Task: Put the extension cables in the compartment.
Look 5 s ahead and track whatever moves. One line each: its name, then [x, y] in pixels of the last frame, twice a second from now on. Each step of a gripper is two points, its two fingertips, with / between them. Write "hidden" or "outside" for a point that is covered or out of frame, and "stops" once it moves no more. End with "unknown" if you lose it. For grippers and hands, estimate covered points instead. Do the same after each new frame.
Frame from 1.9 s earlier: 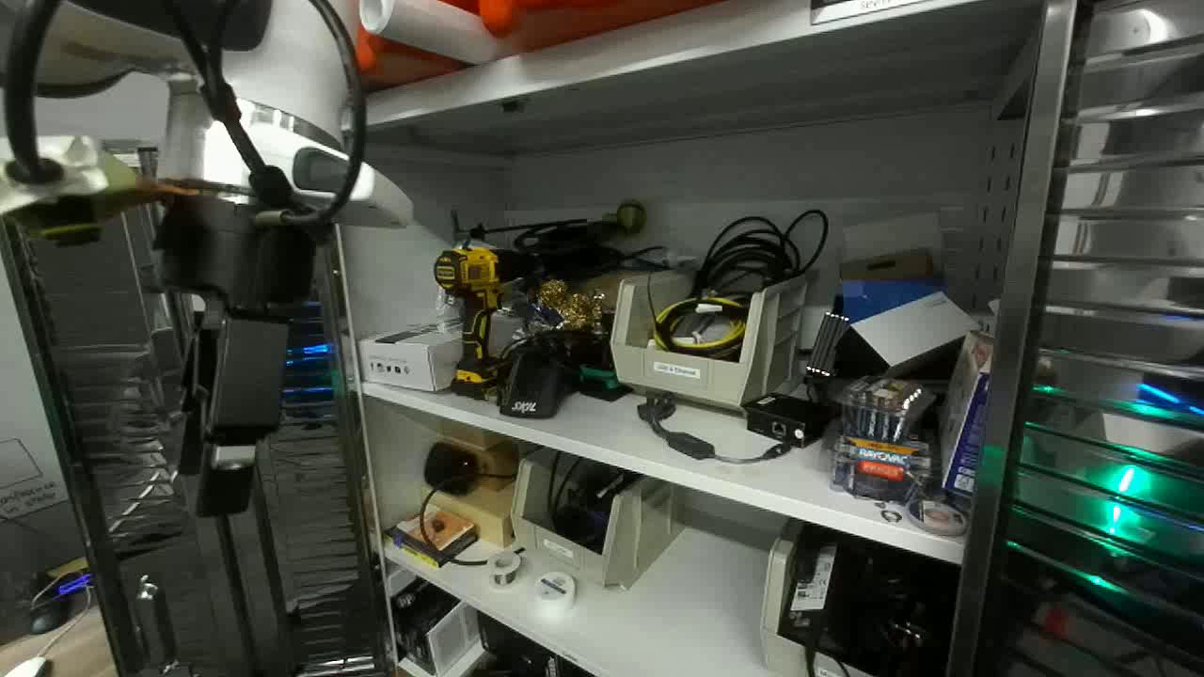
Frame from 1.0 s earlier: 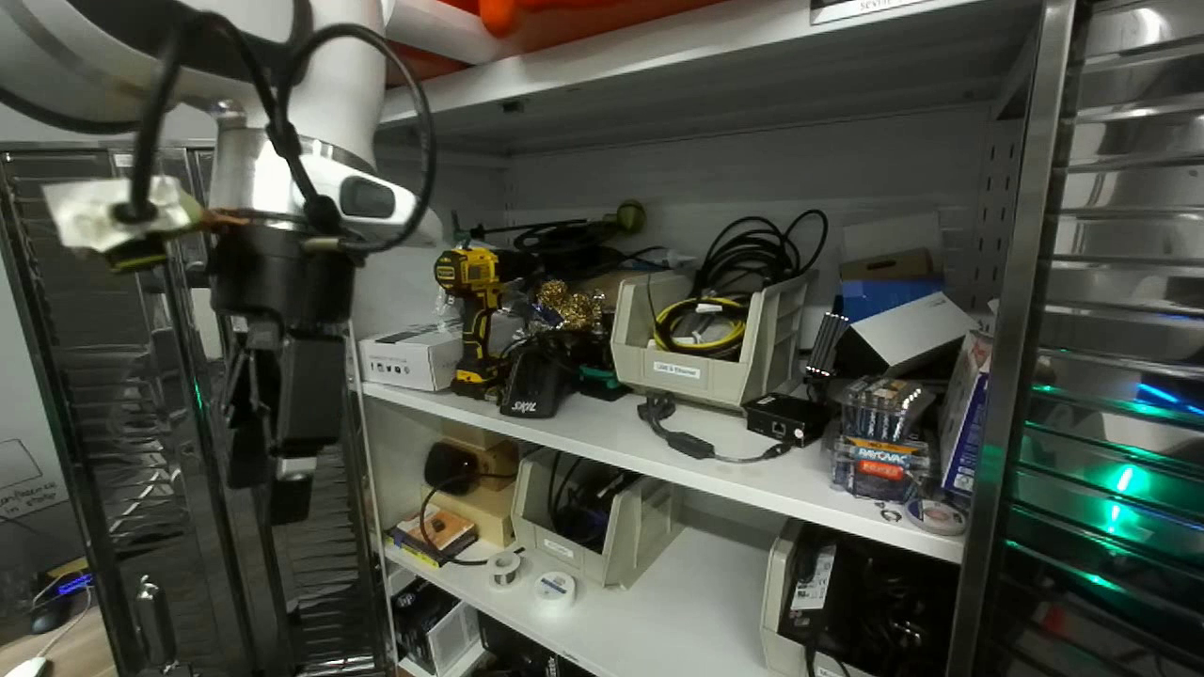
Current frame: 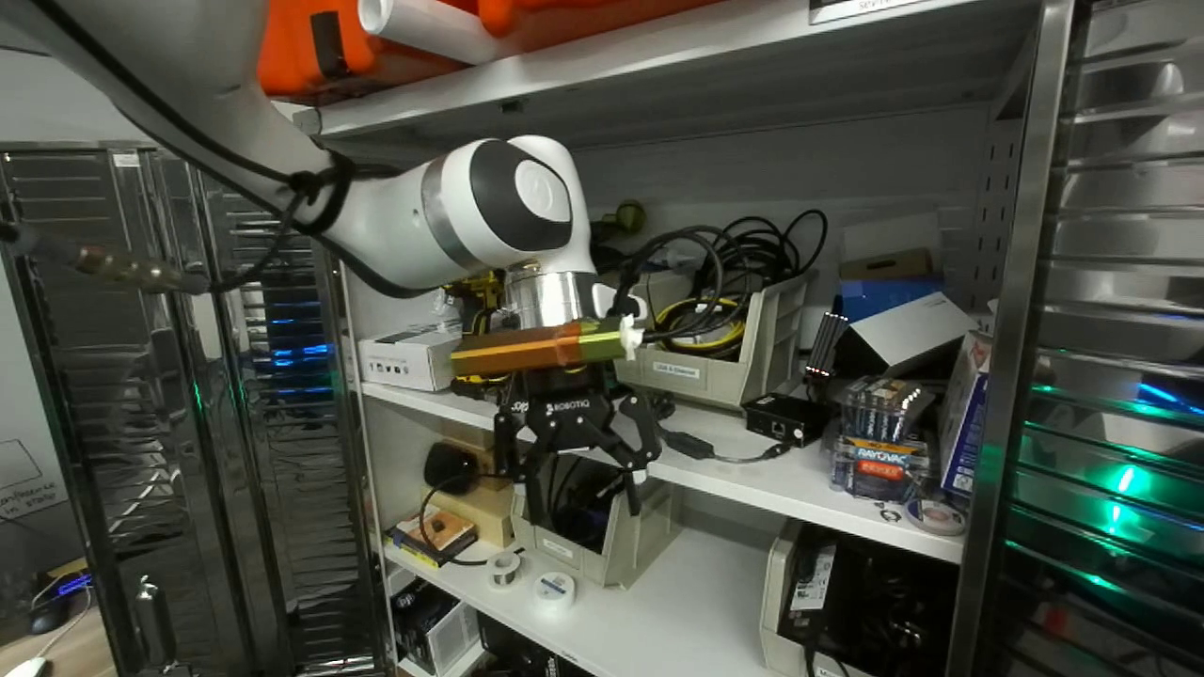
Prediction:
black adapter cable: [700, 440] [700, 440] [700, 440] [700, 440] [700, 440] [700, 440] [703, 442] [713, 447] [713, 453] [678, 466] [619, 498]
gripper: [632, 513]/[541, 522] [685, 466]/[603, 486] [703, 441]/[629, 459] [706, 429]/[640, 447] [718, 421]/[656, 439] [724, 437]/[663, 452] [714, 444]/[671, 454] [714, 450]/[692, 456] [718, 454]/[695, 461] [680, 461]/[657, 468] [658, 486]/[632, 495]

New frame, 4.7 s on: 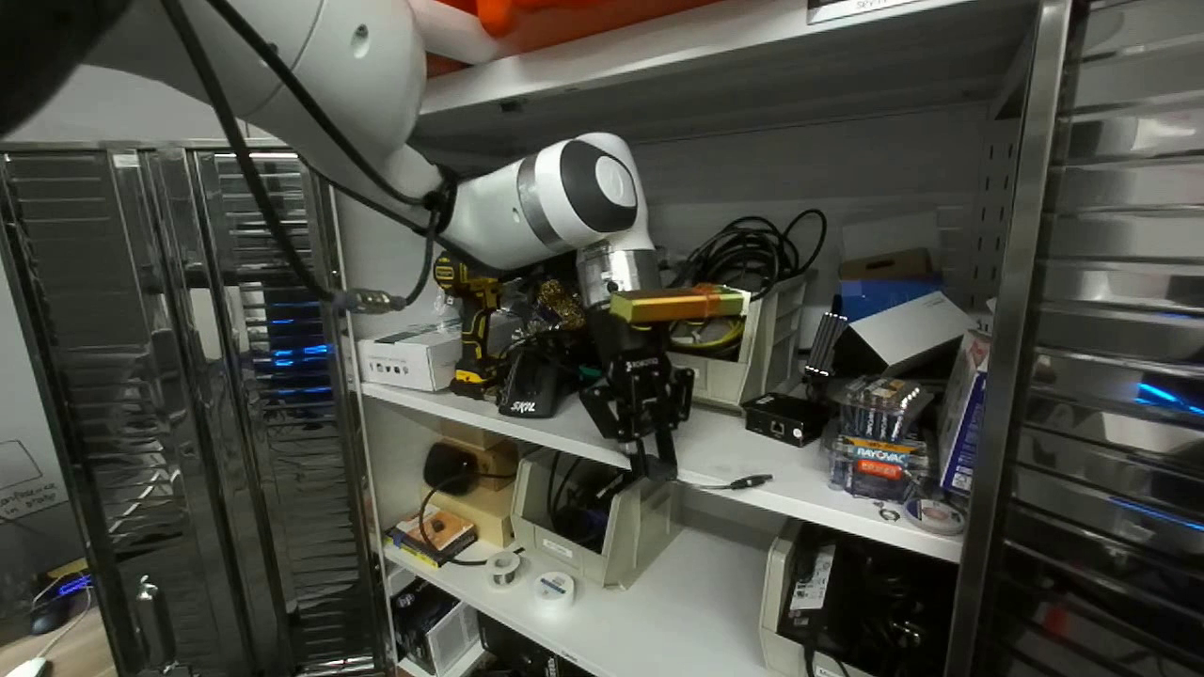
black adapter cable: [666, 470] [596, 512] [526, 553] [478, 571] [515, 490] [552, 409] [592, 344] [641, 322] [676, 309] [692, 310] [700, 312]
gripper: [670, 467]/[646, 475] [642, 503]/[613, 512] [549, 567]/[515, 568] [492, 548]/[462, 536] [524, 429]/[503, 412] [580, 357]/[567, 338] [639, 305]/[632, 285] [694, 277]/[693, 256] [726, 251]/[729, 229] [735, 257]/[737, 228] [735, 275]/[737, 213]

